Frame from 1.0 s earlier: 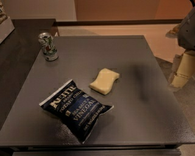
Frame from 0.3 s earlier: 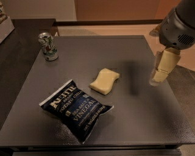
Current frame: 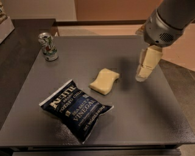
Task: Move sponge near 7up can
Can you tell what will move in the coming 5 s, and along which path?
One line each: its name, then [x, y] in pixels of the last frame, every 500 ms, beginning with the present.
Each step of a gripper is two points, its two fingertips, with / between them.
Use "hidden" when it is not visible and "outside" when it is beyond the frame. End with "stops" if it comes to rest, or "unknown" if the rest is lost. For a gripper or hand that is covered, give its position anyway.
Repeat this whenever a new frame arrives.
yellow sponge: [105, 81] [105, 81] [105, 81] [105, 81] [105, 81] [104, 81] [104, 80] [104, 75] [99, 66] [94, 58] [87, 56]
robot gripper: [140, 80]/[136, 33] [129, 79]/[123, 34] [122, 81]/[113, 39] [121, 86]/[108, 46] [120, 90]/[105, 53] [117, 91]/[103, 59] [112, 87]/[104, 69] [111, 82]/[105, 66] [107, 72]/[102, 57] [100, 65]/[98, 51] [92, 62]/[91, 48]

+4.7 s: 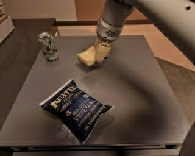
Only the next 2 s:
yellow sponge: [92, 56] [84, 55] [76, 55] [70, 55] [69, 57]
robot gripper: [98, 62]/[96, 48] [89, 62]/[88, 48] [81, 61]/[81, 48] [74, 61]/[75, 48] [72, 62]/[73, 50]

